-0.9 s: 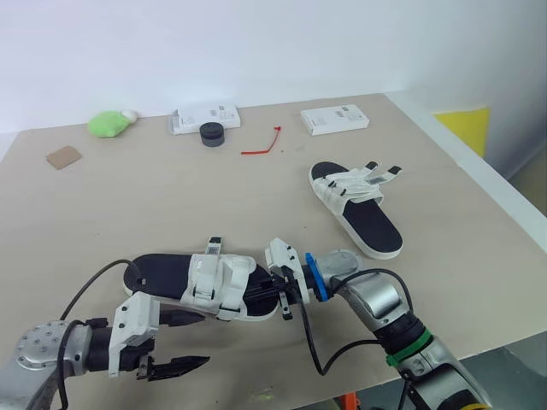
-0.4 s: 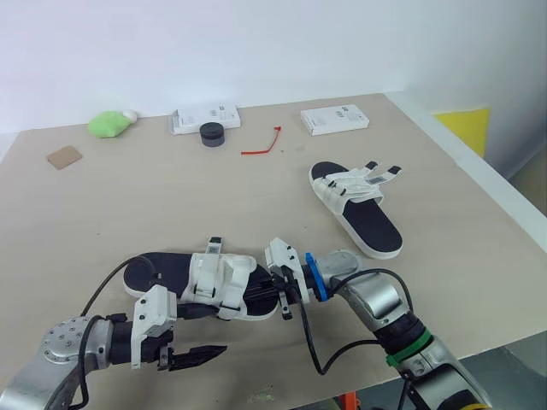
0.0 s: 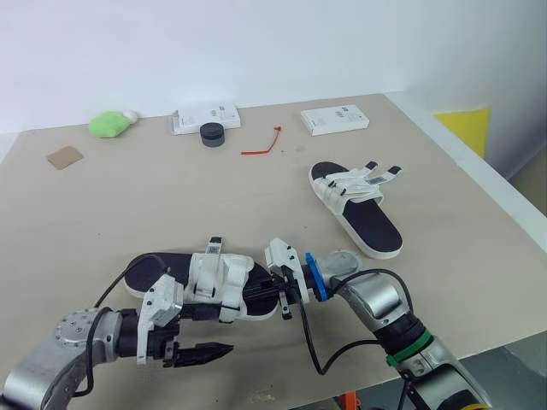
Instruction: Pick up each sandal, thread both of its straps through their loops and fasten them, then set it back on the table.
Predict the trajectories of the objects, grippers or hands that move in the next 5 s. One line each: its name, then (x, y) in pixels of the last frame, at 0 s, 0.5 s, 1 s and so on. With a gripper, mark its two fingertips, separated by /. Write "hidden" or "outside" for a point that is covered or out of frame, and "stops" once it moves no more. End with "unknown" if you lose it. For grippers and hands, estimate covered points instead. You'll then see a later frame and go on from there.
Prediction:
black and white strap sandal: (203, 283) (203, 283) (204, 282) (209, 279) (213, 275) (215, 271) (215, 270) (215, 268) (215, 268) (215, 267) (209, 272)
left gripper: (227, 312)/(234, 347) (231, 329)/(232, 333) (232, 301)/(232, 304) (248, 261)/(249, 264) (256, 250)/(250, 259) (256, 241)/(245, 255) (219, 236)/(218, 253) (183, 231)/(191, 250) (185, 256)/(194, 289) (189, 266)/(197, 303) (199, 279)/(208, 297)

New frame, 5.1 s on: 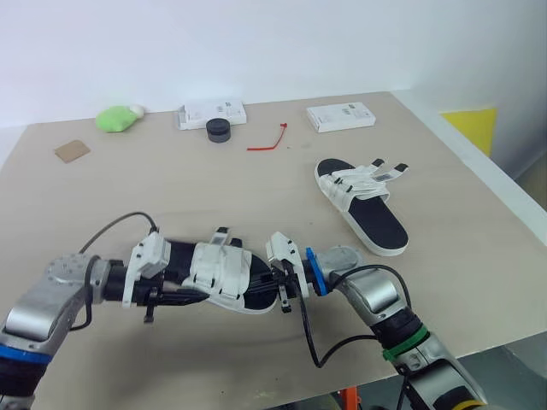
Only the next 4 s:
black and white strap sandal: (208, 273) (206, 279) (211, 279) (196, 245) (169, 242) (143, 238) (132, 237) stops
left gripper: (202, 282)/(210, 296) (208, 296)/(212, 305) (215, 296)/(219, 304) (206, 246)/(214, 253) (182, 232)/(190, 238) (159, 218)/(166, 222) (137, 212)/(172, 217) (138, 232)/(175, 239) (91, 289)/(126, 298)
right gripper: (234, 287)/(235, 291) (235, 285)/(236, 290) (283, 274)/(284, 278) (324, 233)/(324, 237) (324, 226)/(324, 230) (325, 219)/(325, 223) (327, 213)/(327, 217) (332, 200)/(332, 204) (344, 246)/(344, 249)

